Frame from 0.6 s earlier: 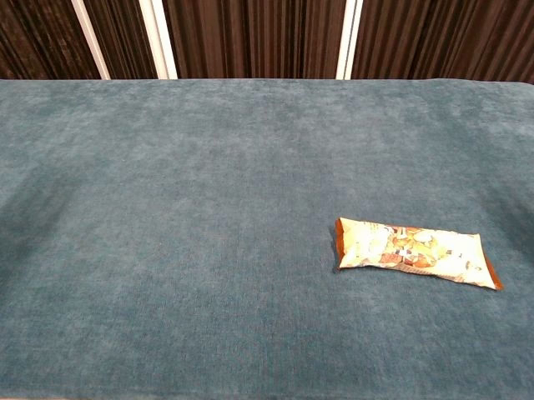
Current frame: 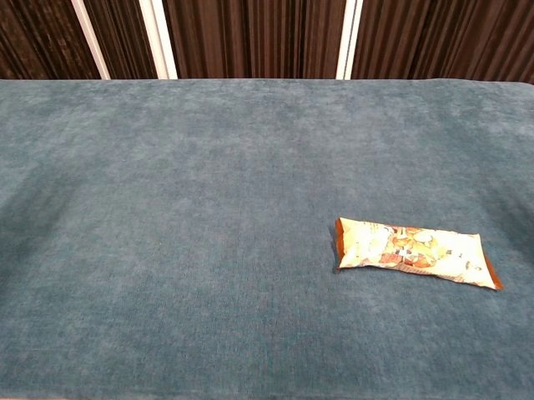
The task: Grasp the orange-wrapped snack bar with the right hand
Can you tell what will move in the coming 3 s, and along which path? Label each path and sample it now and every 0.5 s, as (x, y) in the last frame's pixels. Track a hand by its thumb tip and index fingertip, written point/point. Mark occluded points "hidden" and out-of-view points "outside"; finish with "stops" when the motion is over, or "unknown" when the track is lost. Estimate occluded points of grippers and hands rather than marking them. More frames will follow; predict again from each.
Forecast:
orange-wrapped snack bar: (416, 252) (416, 252) (416, 252) (416, 252) (418, 252) (427, 229) (431, 192)
right robot hand: outside outside outside (471, 289)/(420, 197) (421, 285)/(396, 225) (414, 243)/(409, 191) (417, 209)/(414, 150)

